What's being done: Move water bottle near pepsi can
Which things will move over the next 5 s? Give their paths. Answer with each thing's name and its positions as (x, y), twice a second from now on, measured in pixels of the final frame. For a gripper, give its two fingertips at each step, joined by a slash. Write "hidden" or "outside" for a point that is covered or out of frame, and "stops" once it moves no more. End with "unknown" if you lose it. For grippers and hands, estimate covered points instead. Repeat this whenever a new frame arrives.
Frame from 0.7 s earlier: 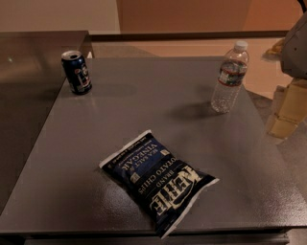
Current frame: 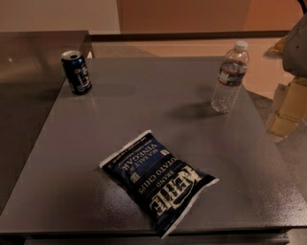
clear plastic water bottle: (230, 79) (230, 79) (230, 79) (230, 79) (230, 79) (230, 79) (229, 79) (227, 77) (220, 71) (192, 61) (162, 55)
robot gripper with yellow fingers: (274, 136)/(267, 55) (267, 125)/(269, 50) (257, 115)/(267, 49) (247, 106)/(263, 49) (236, 98)/(259, 50) (227, 92)/(252, 51) (224, 86)/(241, 58) (220, 78)/(230, 62) (213, 72)/(223, 56) (184, 61)/(195, 45) (154, 55)/(165, 39)

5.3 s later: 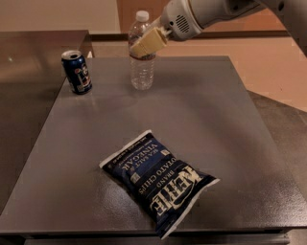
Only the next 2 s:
clear plastic water bottle: (142, 52) (117, 61) (100, 69) (94, 70) (93, 72)
robot gripper with yellow fingers: (134, 52)/(144, 36) (108, 61)/(118, 46) (90, 68)/(100, 53) (84, 70)/(94, 55) (83, 72)/(93, 57)

